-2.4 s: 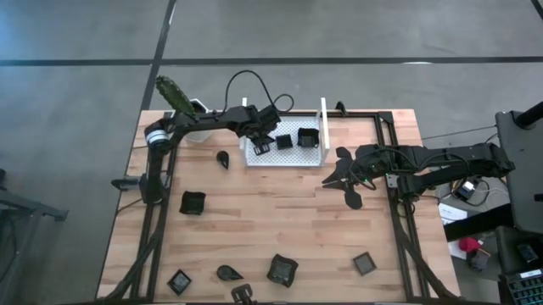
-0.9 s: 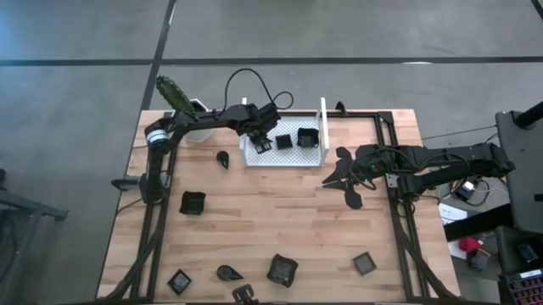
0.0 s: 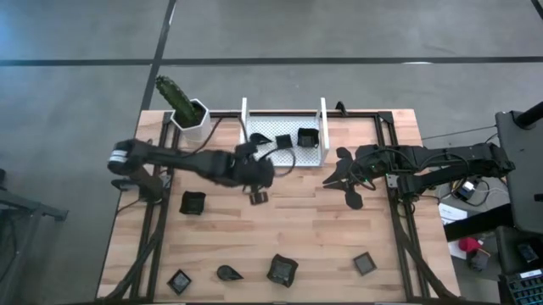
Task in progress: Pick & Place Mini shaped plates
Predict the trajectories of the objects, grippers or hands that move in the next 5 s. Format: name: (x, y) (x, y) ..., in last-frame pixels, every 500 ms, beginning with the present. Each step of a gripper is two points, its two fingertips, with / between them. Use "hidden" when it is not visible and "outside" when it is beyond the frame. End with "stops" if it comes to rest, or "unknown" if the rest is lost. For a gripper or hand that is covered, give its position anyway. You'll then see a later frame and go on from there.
black wavy-edged square dish: (193, 202) (193, 202) hidden hidden hidden hidden hidden hidden hidden (298, 151) (307, 136)
robot's left gripper: (266, 170)/(267, 172) (239, 201)/(240, 202) (210, 213)/(211, 213) (203, 208)/(207, 210) (202, 207)/(207, 210) (204, 210)/(208, 213) (216, 214)/(216, 214) (249, 205)/(249, 205) (277, 189)/(277, 189) (288, 157)/(288, 157) (297, 138)/(297, 138)

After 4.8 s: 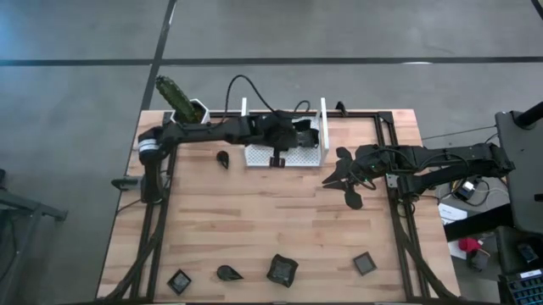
robot's left gripper: (294, 142)/(294, 142) (297, 138)/(297, 138) (302, 141)/(302, 141) (301, 144)/(301, 144) (299, 141)/(299, 143) (300, 138)/(300, 141) (288, 173)/(287, 177) (276, 213)/(276, 217) (274, 218)/(273, 222) (276, 214)/(276, 219) (276, 214)/(276, 218)
robot's right gripper: (323, 187)/(323, 184) (323, 187)/(323, 184) (323, 186)/(322, 183) (324, 184)/(323, 182) (324, 184)/(324, 182) (324, 184)/(324, 182) (324, 185)/(324, 182) (336, 204)/(335, 202) (357, 244)/(356, 242) (365, 258)/(364, 256) (364, 258)/(362, 256)

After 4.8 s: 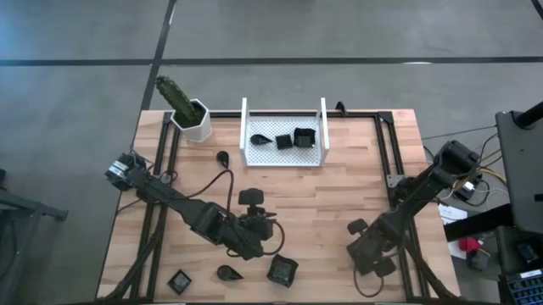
small black square dish: (365, 263) (365, 263) (365, 263) (341, 235) (318, 207) (304, 182) (293, 158) (284, 139) stops
robot's left gripper: (276, 214)/(276, 218) (276, 214)/(276, 218) (276, 214)/(276, 218) (276, 214)/(276, 218) (276, 214)/(276, 218) (274, 205)/(275, 210) (270, 191)/(271, 195) (258, 163)/(260, 167) (231, 134)/(234, 138) (217, 119)/(220, 123) (216, 117)/(219, 121)
robot's right gripper: (364, 258)/(363, 256) (362, 258)/(360, 256) (360, 258)/(360, 257) (347, 250)/(347, 250) (322, 207)/(322, 207) (298, 156)/(298, 156) (285, 137)/(285, 137) (279, 134)/(279, 134) stops

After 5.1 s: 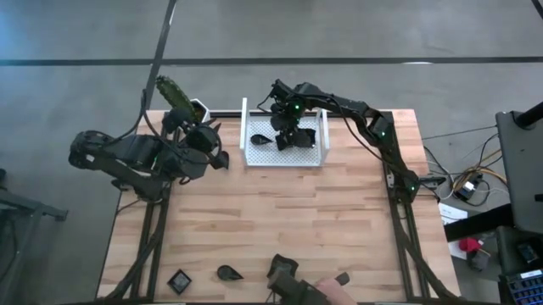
robot's left gripper: (216, 117)/(219, 121) (216, 117)/(219, 121) (216, 117)/(219, 121) (216, 118)/(220, 122) (219, 125)/(222, 129) (225, 152)/(226, 156) (227, 163)/(228, 167) (226, 156)/(227, 160) (226, 160)/(226, 163) (221, 166)/(221, 169) (221, 161)/(221, 164)
robot's right gripper: (280, 137)/(280, 137) (281, 135)/(281, 135) (282, 138)/(281, 136) (283, 130)/(281, 127) (287, 125)/(287, 125) (294, 130)/(294, 130) (310, 137)/(310, 137) (325, 138)/(325, 138) (340, 138)/(340, 138) stops

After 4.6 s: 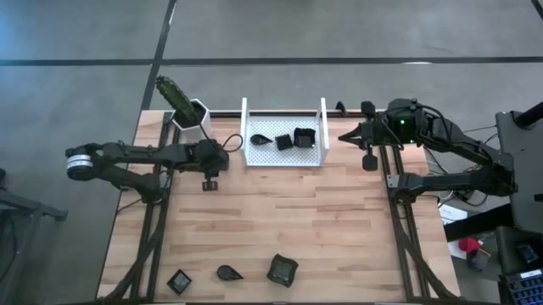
robot's left gripper: (221, 164)/(222, 168) (220, 161)/(220, 164) (221, 161)/(221, 164) (223, 160)/(223, 164) (222, 158)/(222, 161) (225, 156)/(225, 156) (228, 143)/(228, 143) (237, 123)/(237, 123) (272, 128)/(272, 128) (276, 137)/(276, 137) (267, 142)/(267, 142)

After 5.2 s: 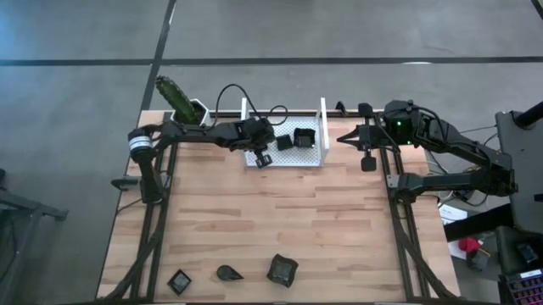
robot's left gripper: (266, 143)/(266, 143) (268, 141)/(268, 141) (274, 134)/(274, 134) (268, 141)/(268, 141) (265, 141)/(265, 141) (263, 142)/(263, 142) (262, 140)/(263, 143) (261, 142)/(262, 145) (269, 158)/(269, 162) stops

